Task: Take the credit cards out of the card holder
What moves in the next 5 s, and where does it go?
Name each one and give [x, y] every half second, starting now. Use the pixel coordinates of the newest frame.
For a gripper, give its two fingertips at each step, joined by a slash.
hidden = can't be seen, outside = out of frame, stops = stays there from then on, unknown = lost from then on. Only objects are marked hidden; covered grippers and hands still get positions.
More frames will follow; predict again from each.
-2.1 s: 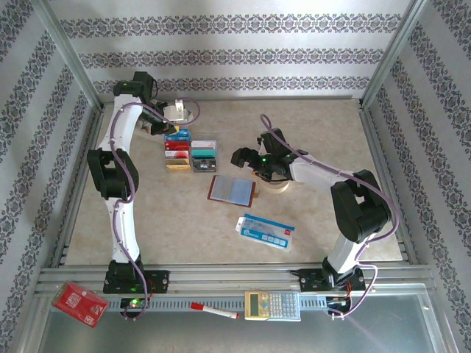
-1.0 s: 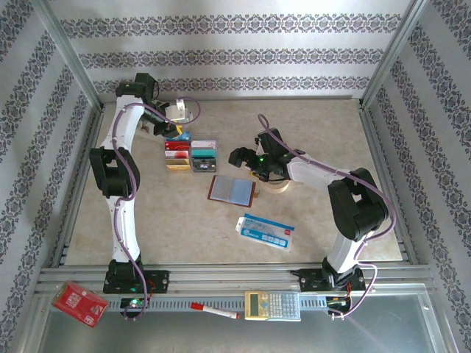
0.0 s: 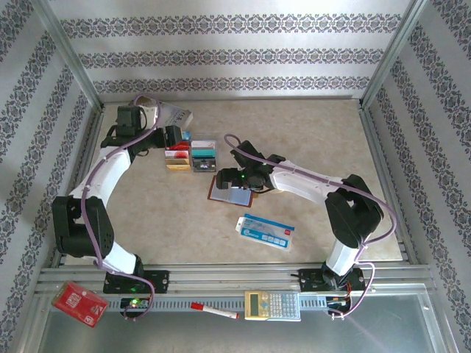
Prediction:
robot's left gripper: [164, 135]/[180, 134] [161, 149]/[182, 142] [170, 169]/[189, 159] [180, 184]/[198, 175] [184, 190]/[197, 181] [197, 195]/[204, 190] [211, 191]/[214, 189] [219, 193]/[222, 191] stops
robot's right gripper: [222, 183]/[246, 184] [219, 185]/[243, 183] [221, 185]/[245, 182] [216, 192]/[240, 188] [221, 192]/[242, 188] [226, 192]/[242, 189] [229, 191]/[243, 189] [230, 190]/[242, 189] [231, 187]/[242, 188] [229, 173]/[241, 174] [230, 175]/[249, 175]

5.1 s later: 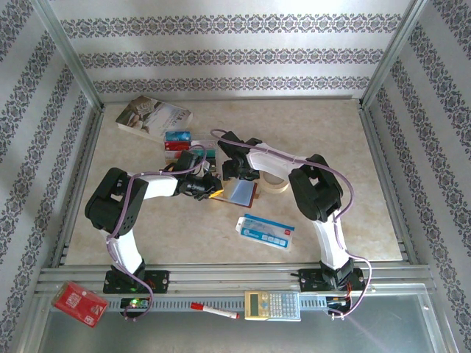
robot's left gripper: [220, 192]/[223, 190] [219, 191]/[225, 187] [219, 191]/[225, 187] [228, 189]/[234, 185] [238, 193]/[244, 190] [218, 175]/[224, 172] [193, 186]/[200, 180] [199, 190]/[205, 185] [211, 194]/[216, 191] stops
robot's right gripper: [231, 176]/[250, 175] [235, 180]/[253, 178] [246, 187]/[262, 186] [248, 174]/[264, 176] [251, 169]/[267, 172] [240, 171]/[254, 174] [224, 186]/[240, 185] [229, 191]/[243, 189] stops

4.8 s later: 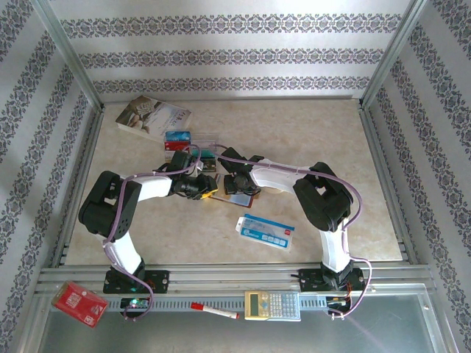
gold credit card: [223, 188] [223, 188] [223, 188] [224, 188] [224, 188] [230, 189] [236, 190] [240, 190] [238, 190] stops
robot's left gripper: [212, 192]/[217, 189] [212, 193]/[217, 190] [213, 191]/[217, 189] [214, 194]/[219, 192] [218, 194]/[221, 192] [223, 191]/[226, 189] [234, 194]/[238, 191] [235, 191]/[240, 188] [228, 189]/[232, 187] [227, 191]/[231, 189] [229, 193]/[233, 191]
robot's right gripper: [231, 190]/[242, 189] [231, 189]/[243, 189] [231, 189]/[242, 188] [231, 189]/[242, 188] [231, 188]/[241, 188] [234, 177]/[245, 179] [246, 175]/[256, 178] [246, 173]/[257, 177] [243, 187]/[250, 189] [244, 193]/[249, 194] [243, 193]/[247, 194]

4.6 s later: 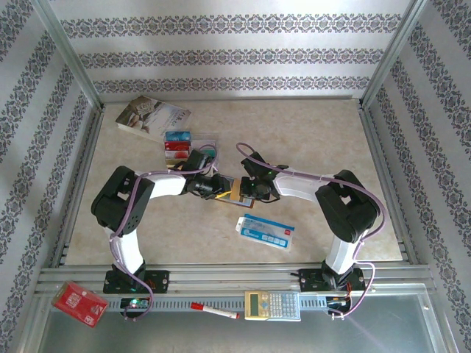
gold credit card: [236, 189] [235, 189] [232, 188] [219, 177] [201, 166] [183, 169] [165, 179] [164, 176] [166, 172] [170, 169] [175, 170]
robot's left gripper: [227, 193]/[231, 191] [229, 193]/[233, 191] [229, 189]/[230, 189] [216, 178]/[217, 178] [197, 165]/[197, 165] [178, 167]/[178, 167] [166, 177]/[166, 176] [168, 169]/[168, 169] [171, 166]/[171, 165] [174, 163]/[175, 162] [177, 165]/[177, 164]
robot's right gripper: [244, 193]/[248, 194] [242, 193]/[247, 194] [244, 192]/[248, 193] [244, 188]/[249, 190] [240, 167]/[255, 171] [244, 168]/[261, 173] [247, 168]/[264, 174] [249, 166]/[266, 172] [251, 165]/[268, 171] [253, 164]/[270, 171] [254, 163]/[271, 170]

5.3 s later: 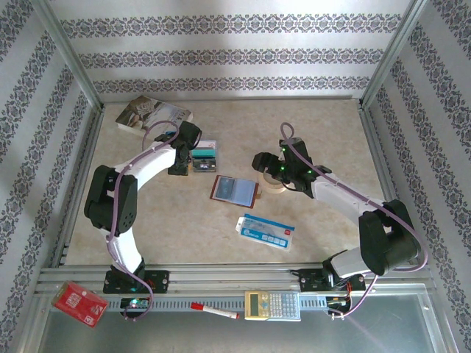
robot's left gripper: [178, 165]/[178, 164] [179, 165]/[179, 161] [178, 163]/[179, 158] [160, 175]/[173, 161] [152, 189]/[174, 177] [166, 186]/[187, 177] [194, 188]/[203, 183] [215, 189]/[220, 186] [217, 192]/[223, 189] [220, 192]/[224, 190] [226, 189]/[229, 187]
robot's right gripper: [256, 162]/[272, 170] [257, 163]/[273, 171] [258, 164]/[274, 172] [235, 178]/[254, 180] [225, 190]/[243, 189] [229, 193]/[244, 192] [232, 192]/[244, 192] [234, 192]/[244, 192] [234, 192]/[244, 192] [234, 192]/[244, 192] [238, 184]/[247, 185]

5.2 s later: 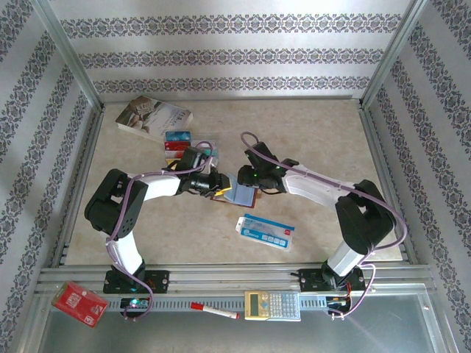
blue credit card: [230, 187] [242, 191] [242, 192] [240, 191] [239, 191] [239, 191] [239, 191] [238, 190] [237, 190] [231, 190] [222, 190]
robot's left gripper: [228, 189]/[232, 187] [237, 191]/[244, 187] [227, 185]/[233, 182] [230, 187]/[233, 186] [231, 191]/[233, 190] [233, 191]/[235, 189] [232, 186]/[235, 185] [232, 190]/[234, 189] [235, 190]/[235, 189] [227, 187]/[228, 187] [210, 183]/[211, 182]
robot's right gripper: [242, 178]/[252, 180] [249, 175]/[260, 177] [247, 181]/[254, 182] [246, 191]/[252, 192] [247, 192]/[251, 193] [247, 192]/[251, 193] [246, 191]/[250, 192] [246, 191]/[250, 192] [247, 191]/[250, 192] [247, 191]/[250, 192] [243, 185]/[247, 185]

